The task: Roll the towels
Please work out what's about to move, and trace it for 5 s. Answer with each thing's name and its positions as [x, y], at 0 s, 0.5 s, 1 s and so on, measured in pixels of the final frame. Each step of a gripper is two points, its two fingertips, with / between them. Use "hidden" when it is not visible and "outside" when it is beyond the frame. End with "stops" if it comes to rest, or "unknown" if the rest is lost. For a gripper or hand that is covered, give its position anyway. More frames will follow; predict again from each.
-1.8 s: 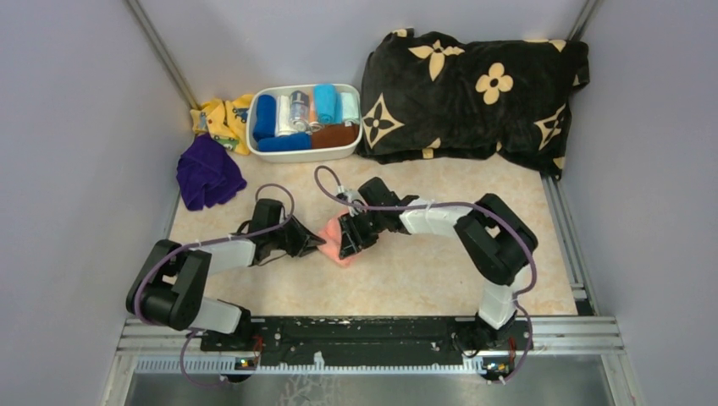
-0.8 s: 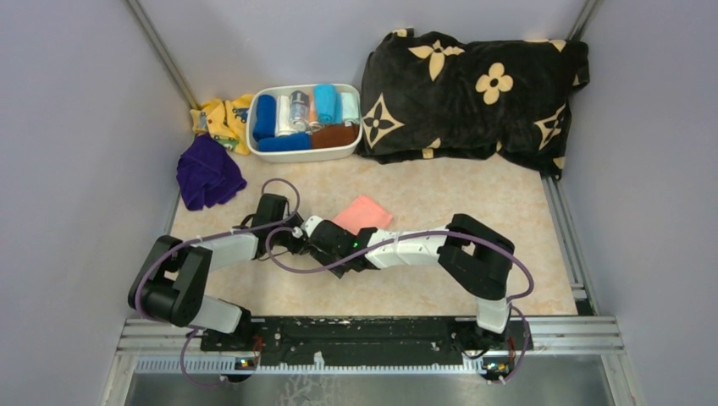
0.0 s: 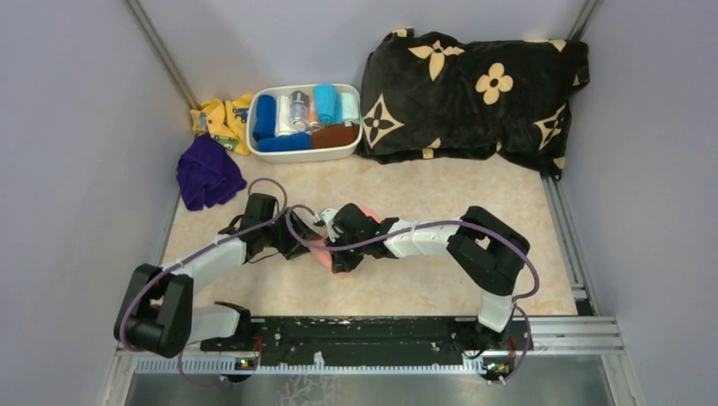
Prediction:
robot's left gripper: [310, 248]/[320, 237] [306, 248]/[317, 235] [316, 256]/[326, 243] [324, 252]/[330, 245] [325, 251]/[330, 245] [325, 251]/[330, 245] [324, 251]/[330, 245] [324, 251]/[329, 245] [308, 255]/[321, 240] [308, 258]/[320, 242] [327, 254]/[333, 245]
robot's right gripper: [335, 269]/[335, 268] [343, 267]/[343, 267] [345, 266]/[345, 267] [343, 258]/[348, 260] [337, 254]/[349, 246] [341, 273]/[350, 261] [343, 269]/[352, 255] [346, 271]/[351, 263] [338, 268]/[339, 268] stops

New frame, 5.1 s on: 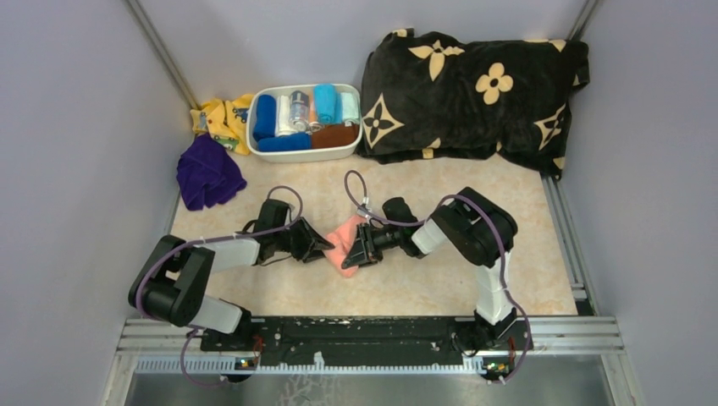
robot's left gripper: [328, 253]/[333, 247] [328, 252]/[332, 247] [327, 252]/[331, 247] [325, 252]/[332, 244] [307, 256]/[320, 242] [312, 260]/[323, 246] [324, 257]/[330, 250] [324, 257]/[330, 250] [324, 257]/[331, 249] [325, 254]/[333, 245] [307, 242]/[321, 227]
robot's right gripper: [342, 266]/[345, 267] [342, 258]/[355, 251] [335, 271]/[345, 258] [344, 266]/[348, 259] [338, 268]/[339, 267] [342, 268]/[343, 268] [344, 269]/[346, 269] [350, 258]/[364, 250] [337, 274]/[347, 258] [347, 269]/[353, 260] [341, 262]/[343, 261]

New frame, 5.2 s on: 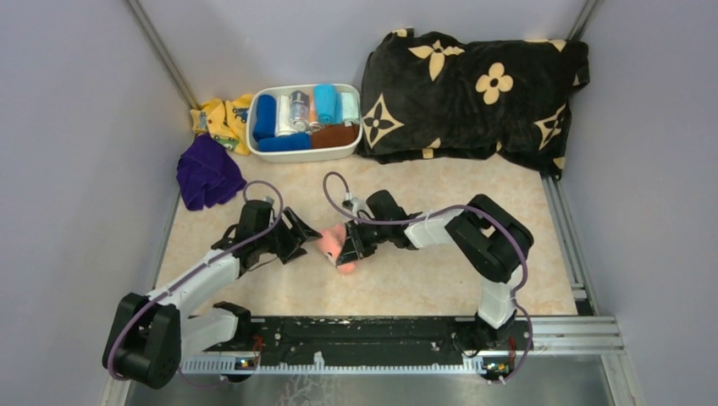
pink towel: [340, 248] [340, 250] hidden hidden [342, 246] hidden [326, 234] [322, 237] [323, 237] [321, 219] [303, 151]
robot's left gripper: [307, 250]/[321, 236] [315, 255]/[325, 243] [317, 255]/[325, 243] [317, 254]/[326, 243] [317, 250]/[326, 238] [321, 235]/[332, 224] [307, 239]/[322, 226] [315, 250]/[326, 237] [324, 243]/[332, 232] [325, 234]/[328, 231] [308, 160]/[311, 159]
robot's right gripper: [339, 263]/[340, 262] [337, 263]/[339, 263] [342, 258]/[357, 247] [338, 263]/[347, 246] [342, 261]/[349, 247] [342, 244]/[343, 243] [328, 245]/[330, 244] [326, 248]/[327, 247] [325, 247]/[326, 247] [325, 248]/[332, 244] [361, 223]/[380, 214]

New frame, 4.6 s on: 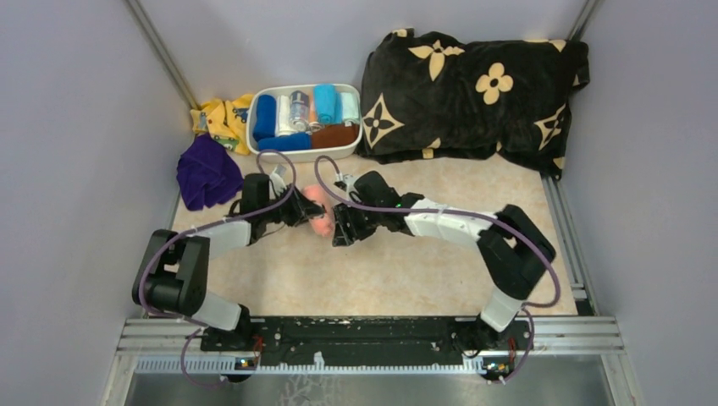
pink towel: [320, 211] [297, 131] [300, 109] stops
robot's left gripper: [321, 213]/[324, 210] [300, 136]/[302, 134] [302, 112]/[304, 111] [305, 119]/[307, 117] [301, 115]/[308, 112] [295, 113]/[306, 107] [283, 108]/[296, 101] [302, 111]/[309, 109] [303, 110]/[314, 108] [290, 106]/[308, 101] [253, 105]/[275, 97]
robot's right gripper: [334, 242]/[346, 236] [376, 230]/[396, 221] [387, 235]/[408, 226] [388, 234]/[411, 226] [388, 235]/[411, 228] [388, 235]/[411, 228] [388, 232]/[411, 225] [391, 236]/[414, 230] [391, 238]/[415, 232] [391, 237]/[415, 231] [398, 229]/[424, 222]

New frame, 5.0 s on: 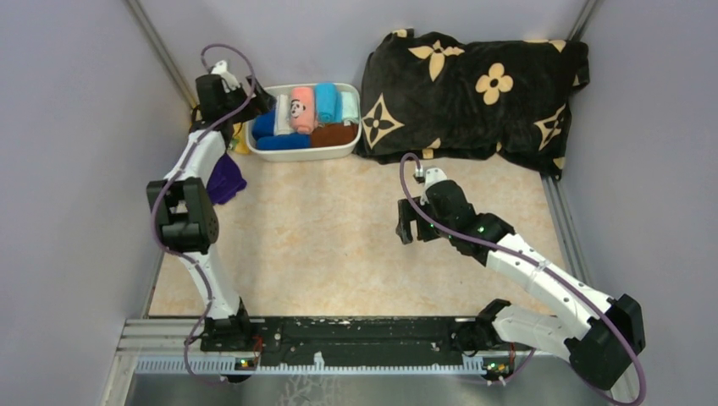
purple towel: [209, 175] [217, 177] [234, 184] [352, 226] [355, 227] [355, 227] [354, 226] [350, 224] [345, 223] [339, 222] [335, 221]
robot's left gripper: [248, 108]/[271, 99] [201, 179]/[220, 164] [241, 196]/[244, 193] [350, 233]/[359, 227] [332, 233]/[347, 231] [314, 263]/[331, 262] [332, 254]/[333, 254] [312, 226]/[312, 226] [261, 190]/[261, 190] [266, 208]/[266, 208] [261, 201]/[261, 201]
robot's right gripper: [398, 228]/[425, 221] [405, 220]/[437, 212] [400, 218]/[431, 209] [392, 221]/[421, 212] [385, 234]/[407, 228] [381, 248]/[400, 244] [378, 253]/[396, 249] [392, 245]/[392, 245] [432, 169]/[442, 169] [411, 217]/[427, 215] [415, 224]/[423, 223]

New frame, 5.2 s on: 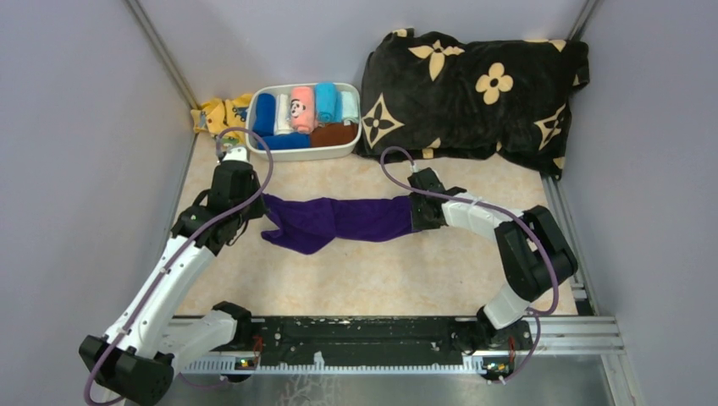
purple towel: [335, 221] [335, 219] [336, 212] [342, 215] [342, 215] [329, 212] [320, 208] [337, 199] [357, 201] [369, 206] [370, 212]
robot's left gripper: [260, 200]/[260, 200] [251, 195]/[251, 195] [241, 186]/[242, 185] [259, 217]/[276, 212] [257, 245]/[276, 239] [255, 221]/[255, 221] [215, 167]/[215, 167] [231, 123]/[231, 123] [228, 130]/[228, 130] [267, 252]/[275, 246] [266, 232]/[278, 221]
robot's right gripper: [416, 227]/[423, 226] [427, 229]/[428, 229] [457, 221]/[457, 221] [442, 209]/[443, 209] [437, 208]/[438, 208] [443, 209]/[443, 209] [454, 215]/[454, 215] [467, 169]/[468, 169] [495, 139]/[496, 139] [469, 250]/[472, 251] [457, 232]/[474, 242]

